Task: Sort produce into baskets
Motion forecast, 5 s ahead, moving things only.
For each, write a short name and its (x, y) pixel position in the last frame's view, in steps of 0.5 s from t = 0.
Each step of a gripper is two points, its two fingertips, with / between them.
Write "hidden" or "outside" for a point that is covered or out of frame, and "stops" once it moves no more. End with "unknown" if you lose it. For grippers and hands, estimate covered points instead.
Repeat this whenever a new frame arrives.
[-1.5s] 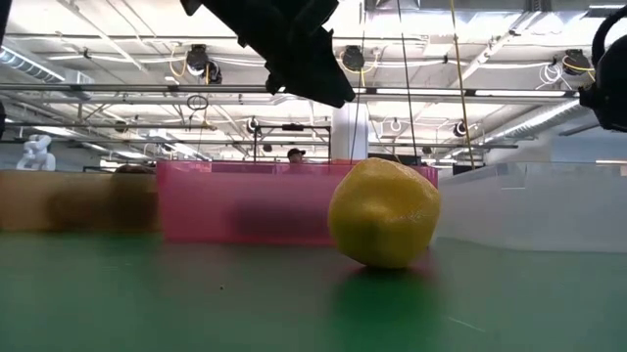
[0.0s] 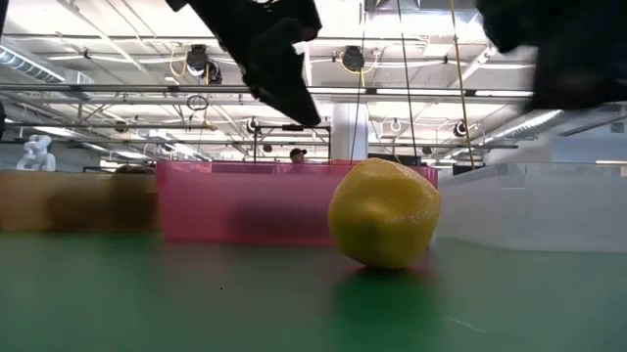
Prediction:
robot's left gripper: (313, 126)/(319, 123) (235, 142)/(237, 142) (221, 130)/(231, 128) (275, 104)/(292, 92) (290, 95)/(308, 81) (290, 94)/(308, 79) (289, 94)/(307, 80) (286, 97)/(303, 83) (285, 99)/(303, 86) (285, 115)/(303, 106) (274, 126)/(290, 117)
robot's right gripper: (534, 104)/(534, 105) (354, 88)/(354, 88) (359, 111)/(367, 122) (443, 130)/(452, 137) (481, 160)/(490, 159) (488, 197)/(501, 194) (490, 224)/(502, 221) (495, 230)/(502, 228) (481, 192)/(485, 194) (379, 123)/(382, 132) (374, 132)/(379, 150)

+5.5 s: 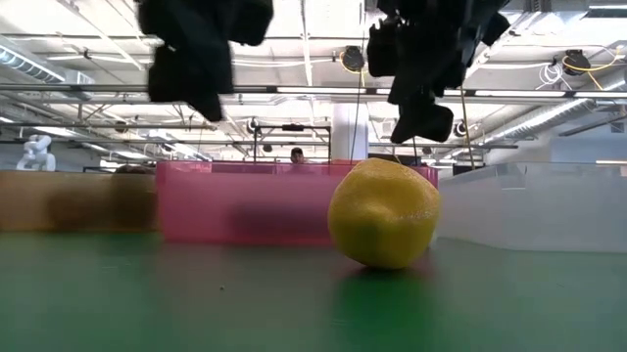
round orange: hidden hidden hidden hidden hidden hidden hidden (394, 83) (483, 96) (515, 94) (578, 156)
robot's left gripper: (219, 121)/(229, 95) outside outside outside outside outside (259, 101)/(294, 43) (395, 112)/(422, 78) (489, 114)/(513, 69) (522, 106)/(556, 72) (515, 107)/(557, 65)
robot's right gripper: (394, 104)/(397, 140) (399, 95)/(396, 132) (389, 85)/(383, 123) (390, 87)/(384, 124) (385, 90)/(381, 126) (396, 96)/(393, 132) (466, 75)/(461, 105) (514, 77)/(518, 99) (558, 79)/(561, 99) (580, 85)/(586, 101) (580, 84)/(586, 100)

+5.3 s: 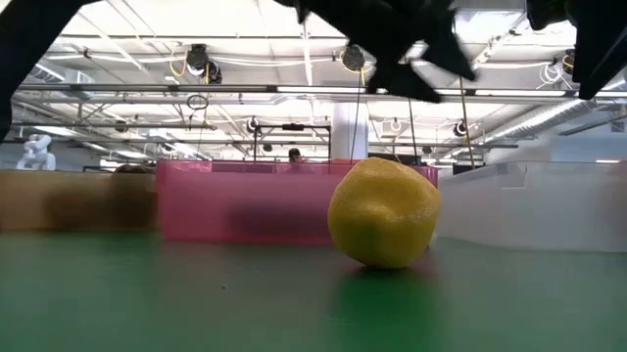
round orange: (619, 198) (555, 212) (545, 215) stops
small yellow lemon: hidden hidden hidden hidden hidden hidden hidden (479, 119) (468, 170) (461, 211) (471, 211)
robot's left gripper: (446, 99)/(479, 76) (355, 143)/(385, 132) (337, 174)/(367, 171) (342, 200)/(370, 203) (344, 213)/(369, 215) (341, 219)/(358, 220) (384, 191)/(402, 184) (486, 111)/(509, 92) (478, 109)/(509, 96) (469, 120)/(506, 106) (452, 122)/(485, 109)
robot's right gripper: (579, 84)/(586, 100) (566, 81)/(572, 98) (559, 80)/(564, 96) (558, 78)/(563, 95) (562, 76)/(567, 95) (560, 74)/(565, 94) (559, 74)/(564, 94) (557, 74)/(562, 93) (544, 70)/(551, 90) (554, 56)/(560, 82) outside/(598, 42)

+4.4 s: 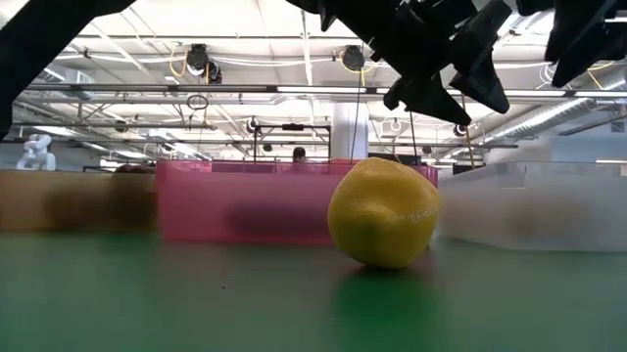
small yellow lemon: (458, 211) (470, 211) (479, 211) stops
robot's left gripper: (469, 120)/(506, 106) (466, 122)/(502, 108) (389, 107)/(405, 101) (336, 33)/(345, 21) outside outside outside outside outside outside outside
robot's right gripper: (550, 63)/(557, 87) (581, 10)/(582, 53) outside outside outside outside outside outside outside outside (605, 63)/(613, 66)

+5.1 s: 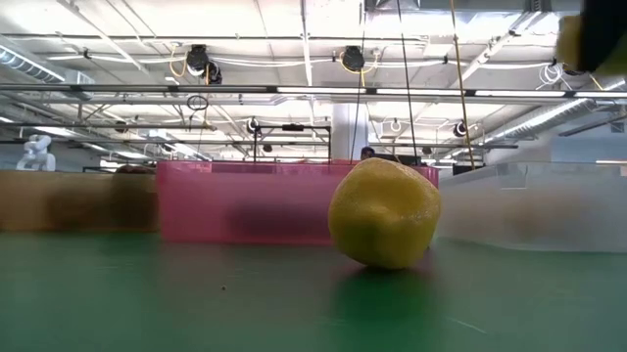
yellow fruit: (596, 44) (598, 119) hidden hidden hidden hidden hidden hidden hidden hidden hidden
robot's left gripper: outside outside outside (377, 0)/outside (385, 67)/(431, 10) (397, 127)/(406, 104) (380, 147)/(401, 108) (289, 117)/(295, 93) (178, 85)/(162, 81) (166, 97)/(163, 76) (165, 96)/(160, 76)
robot's right gripper: (586, 72)/(594, 74) (594, 145)/(608, 137) (585, 163)/(612, 158) (539, 133)/(576, 155) outside/(532, 60) outside/(522, 21) outside/(533, 38) outside outside (384, 100)/(313, 113) (448, 231)/(337, 217)

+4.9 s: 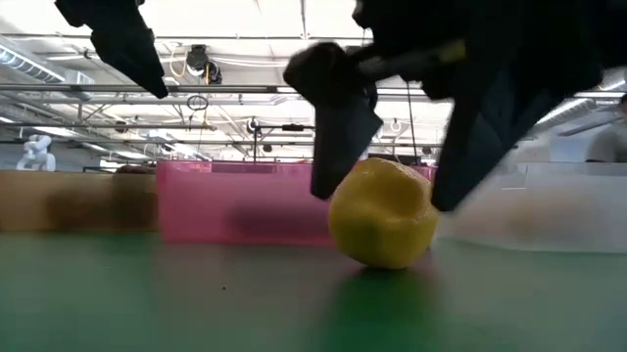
large yellow lemon: (383, 213) (402, 194) (447, 177) (532, 161) (567, 174) (568, 207) (568, 213) stops
robot's left gripper: (165, 96)/(161, 76) (168, 95)/(163, 76) (180, 88)/(179, 66) (231, 65)/(244, 29) (248, 54)/(264, 12) (257, 53)/(273, 8) (255, 52)/(266, 3) (242, 46)/outside (274, 89)/(286, 56) (278, 98)/(296, 69) (278, 96)/(295, 65)
robot's right gripper: (441, 201)/(331, 196) (442, 248)/(357, 235) (517, 160)/(461, 169) (540, 134)/(514, 133) (591, 176)/(597, 168) (580, 179)/(595, 168) (573, 180)/(595, 168) (486, 143)/(526, 143) (447, 175)/(479, 176) (449, 213)/(480, 214) (457, 225)/(483, 224)

